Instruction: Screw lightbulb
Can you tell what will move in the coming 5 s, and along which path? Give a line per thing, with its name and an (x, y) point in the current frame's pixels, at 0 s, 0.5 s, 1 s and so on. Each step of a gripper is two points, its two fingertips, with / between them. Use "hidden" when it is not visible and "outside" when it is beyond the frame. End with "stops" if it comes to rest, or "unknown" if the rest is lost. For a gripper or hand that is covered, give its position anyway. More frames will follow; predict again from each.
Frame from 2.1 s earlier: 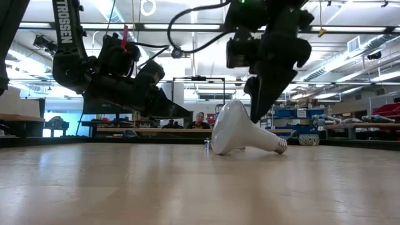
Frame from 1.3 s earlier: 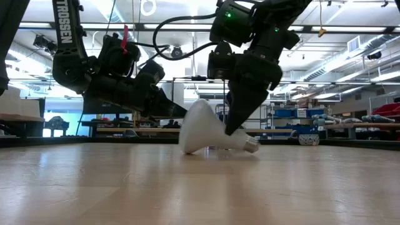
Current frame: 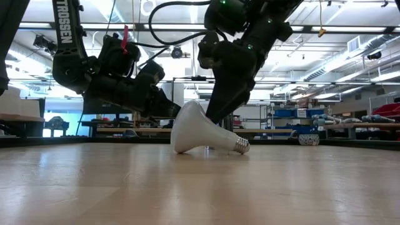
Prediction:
white light bulb: (204, 131) (202, 131) (196, 128) (193, 92) (200, 61) (208, 66) (218, 79) (226, 86) (232, 90) (226, 93) (219, 91)
chrome lamp socket with round base: (224, 133) (224, 133) (224, 133) (224, 133) (224, 133) (224, 133) (224, 133) (228, 133) (233, 133) (224, 133) (219, 133)
robot's left gripper: (190, 115)/(190, 115) (190, 115)/(190, 115) (190, 116)/(190, 116) (190, 96)/(190, 96) (197, 60)/(197, 60) (204, 71)/(204, 71) (209, 75)/(209, 75) (210, 68)/(210, 68) (211, 69)/(211, 69) (211, 69)/(211, 69) (211, 51)/(211, 51)
robot's right gripper: (209, 116)/(214, 123) (209, 125)/(212, 130) (202, 147)/(205, 150) (198, 110)/(199, 114) (195, 57)/(198, 61) (203, 84)/(207, 86) (210, 97)/(213, 99) (221, 98)/(224, 99) (222, 104)/(225, 105) (213, 109)/(217, 111) (208, 108)/(212, 110)

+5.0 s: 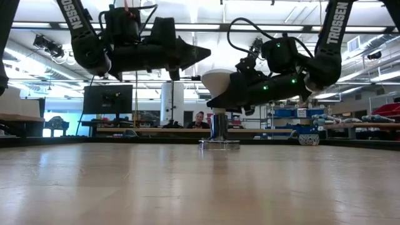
white light bulb: (219, 91) (218, 91) (217, 91) (216, 91) (217, 91) (218, 90) (219, 90) (219, 90) (219, 90) (230, 94) (275, 116)
robot's left gripper: (211, 51)/(211, 51) (228, 69)/(228, 69) (225, 74)/(225, 74) (223, 76)/(223, 76) (225, 74)/(225, 74) (228, 71)/(228, 71) (229, 70)/(229, 70) (229, 69)/(229, 69) (229, 69)/(229, 69) (226, 62)/(226, 62) (222, 70)/(222, 70)
robot's right gripper: (208, 108)/(212, 110) (207, 110)/(211, 112) (207, 111)/(211, 113) (208, 111)/(214, 115) (219, 106)/(224, 109) (231, 116)/(234, 117) (241, 94)/(241, 94) (235, 53)/(235, 53) (228, 56)/(229, 57) (229, 58)/(229, 59) (242, 76)/(243, 76)

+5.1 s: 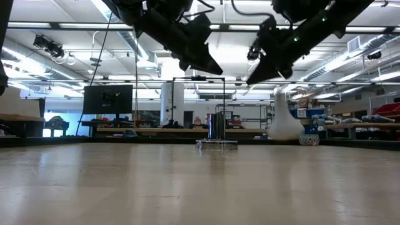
white light bulb: (284, 120) (319, 132) (328, 133) (323, 133) (320, 133) (319, 133) (301, 133) (283, 133) (272, 133) (263, 133) (256, 133)
robot's left gripper: (221, 72)/(221, 72) (221, 75)/(221, 75) (216, 87)/(216, 87) (213, 93)/(213, 93) stops
robot's right gripper: (248, 84)/(249, 84) (280, 89)/(282, 88) (325, 99)/(325, 97) (338, 122)/(338, 122) (320, 118)/(320, 118) (322, 126)/(324, 121) (312, 143)/(316, 140) (285, 135)/(293, 134) (279, 144)/(283, 144) (266, 138)/(270, 138) (259, 136)/(264, 136)

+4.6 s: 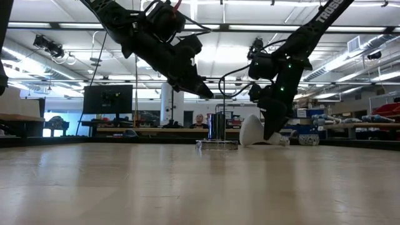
white light bulb: (261, 133) (254, 133) (248, 133) (247, 133) (249, 133) (244, 132) (238, 105) (232, 66) (227, 66) (223, 66) (220, 72)
robot's left gripper: (211, 95)/(211, 95) (211, 95)/(211, 95) (216, 89)/(216, 89) (213, 48)/(213, 48) (209, 52)/(209, 52) (208, 55)/(208, 55) (209, 53)/(209, 53) (201, 46)/(201, 46) (201, 41)/(201, 41) (192, 56)/(192, 56) (189, 50)/(189, 50)
robot's right gripper: (265, 138)/(270, 138) (259, 136)/(263, 136) (257, 134)/(260, 134) (252, 85)/(252, 85) (255, 117)/(260, 119) (243, 140)/(251, 140) (236, 124)/(240, 125) (226, 46)/(229, 52) (208, 58)/(212, 63) (210, 79)/(214, 82) (204, 94)/(207, 96)

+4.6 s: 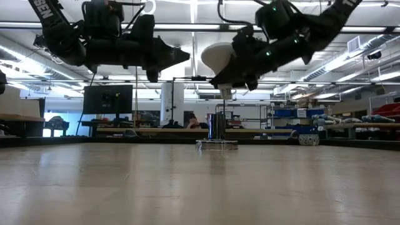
white light bulb: (222, 66) (220, 74) (218, 82) (216, 88) (215, 85) (213, 87) (211, 89) stops
robot's left gripper: (189, 56)/(189, 56) (189, 49)/(189, 49) (202, 36)/(202, 36) (207, 38)/(207, 38) (207, 38)/(207, 38) (207, 39)/(207, 39) (209, 59)/(209, 59) (217, 69)/(217, 69) stops
robot's right gripper: (212, 82)/(215, 86) (203, 98)/(207, 100) (205, 103)/(209, 105) (204, 101)/(208, 103) (204, 101)/(208, 103) (198, 106)/(202, 108) (198, 106)/(202, 108) (198, 108)/(202, 110) (200, 108)/(204, 111) (216, 99)/(220, 103) (230, 55)/(233, 60)

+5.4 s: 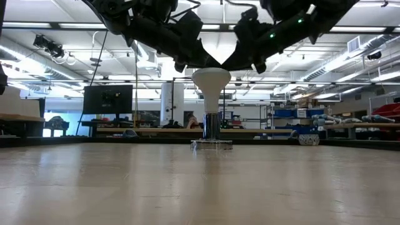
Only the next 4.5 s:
white light bulb: (211, 90) (211, 90) (210, 108) (208, 120) (205, 123) (201, 126) (204, 126) (207, 126) (213, 125) (224, 127)
chrome lamp socket with round base: (212, 133) (212, 133) (184, 133) (167, 133) stops
robot's left gripper: (219, 68)/(219, 68) (217, 62)/(217, 62) (214, 50)/(214, 50) (205, 69)/(205, 69) (193, 90)/(193, 90) (187, 98)/(187, 98) (213, 94)/(213, 94) (200, 86)/(200, 86) (215, 95)/(215, 95) (220, 90)/(220, 90)
robot's right gripper: (220, 69)/(221, 70) (219, 74)/(219, 74) (222, 81)/(222, 81) (220, 81)/(221, 81) (226, 87)/(227, 89) (226, 89)/(228, 90) (226, 88)/(227, 90) (227, 89)/(228, 91) (228, 88)/(228, 89) (235, 91)/(235, 92)

